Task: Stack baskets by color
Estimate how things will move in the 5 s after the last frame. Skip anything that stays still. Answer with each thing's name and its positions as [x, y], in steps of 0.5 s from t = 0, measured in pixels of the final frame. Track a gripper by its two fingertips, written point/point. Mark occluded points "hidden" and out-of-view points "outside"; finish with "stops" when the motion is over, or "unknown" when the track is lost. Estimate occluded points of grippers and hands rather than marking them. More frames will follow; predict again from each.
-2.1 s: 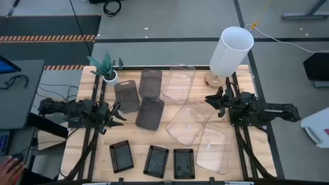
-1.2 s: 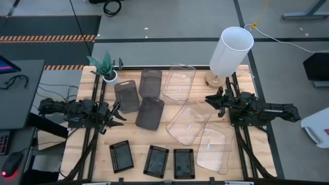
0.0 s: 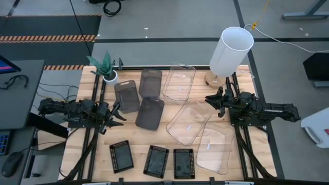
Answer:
robot's right gripper: [205, 100]/[205, 97] [205, 100]/[205, 97] [205, 100]/[205, 97] [206, 98]/[206, 95] [216, 85]/[216, 82] [199, 88]/[199, 85] [190, 98]/[191, 95] [189, 104]/[190, 99] [188, 103]/[189, 98] [190, 104]/[191, 99] [195, 104]/[196, 99]

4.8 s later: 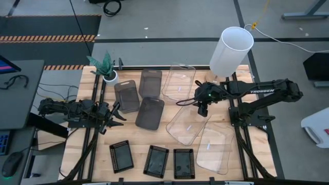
clear plastic basket: [189, 123] [189, 123] [189, 123] [189, 123] [189, 123] [188, 116] [186, 108] [185, 100] [184, 89] [182, 79] [182, 80]
clear plastic basket: [215, 148] [215, 148] [215, 148] [215, 148] [215, 148] [218, 149] [220, 150] stops
robot's right gripper: [193, 105]/[194, 100] [198, 101]/[199, 96] [200, 102]/[202, 95] [198, 109]/[200, 102] [199, 113]/[200, 110] [199, 111]/[199, 110] [195, 103]/[196, 103] [192, 80]/[192, 80] [183, 63]/[183, 63] [186, 57]/[186, 57] [185, 63]/[185, 63]

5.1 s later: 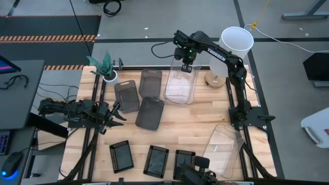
clear plastic basket: [182, 81] [184, 85] [184, 87] [184, 87] [184, 88] [184, 89] [184, 91] stops
clear plastic basket: [180, 87] [181, 90] [182, 91] stops
robot's right gripper: [185, 64]/[185, 64] [187, 69]/[187, 68] [186, 70]/[187, 65] [186, 67]/[186, 65] [187, 68]/[187, 68] [186, 73]/[186, 73] [186, 76]/[186, 75] [187, 73]/[188, 68] [186, 90]/[187, 84] [203, 113]/[205, 107] [217, 125]/[219, 119]

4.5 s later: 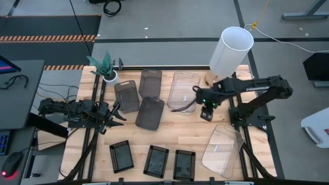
clear plastic basket: [222, 151] [222, 151] [222, 151] [222, 151] [221, 151] [221, 151] [219, 146] [216, 136] [208, 125] [200, 112] [193, 96]
robot's right gripper: [203, 113]/[205, 107] [217, 125]/[219, 119] [226, 130]/[229, 123] [225, 132]/[228, 126] [223, 133]/[224, 129] [223, 132]/[223, 131] [222, 127]/[222, 126] [217, 115]/[217, 115] [206, 105]/[206, 105] [194, 92]/[194, 92] [189, 80]/[189, 80]

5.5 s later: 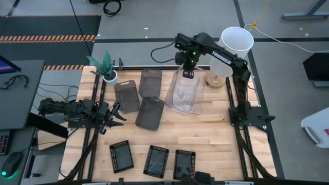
robot's right gripper: [185, 72]/[185, 72] [185, 66]/[185, 66] [185, 67]/[185, 67] [185, 70]/[185, 70] [182, 74]/[183, 72] [183, 71]/[183, 68] [161, 74]/[161, 71] [158, 91]/[158, 88] [159, 106]/[158, 104] [157, 104]/[156, 102] [155, 107]/[155, 104]

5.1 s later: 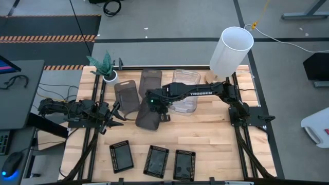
black perforated basket: [156, 161] [156, 161] [156, 161] [156, 161] [156, 161] [156, 161] [156, 160] [157, 158] [157, 156] [165, 161] [173, 165]
robot's right gripper: [158, 112]/[158, 109] [164, 134]/[163, 131] [156, 142]/[156, 138] [154, 152]/[157, 144] [153, 155]/[156, 146] [156, 150]/[159, 142] [158, 153]/[160, 144] [162, 146]/[164, 141] [161, 145]/[161, 144] [160, 144]/[160, 144] [175, 153]/[175, 153]

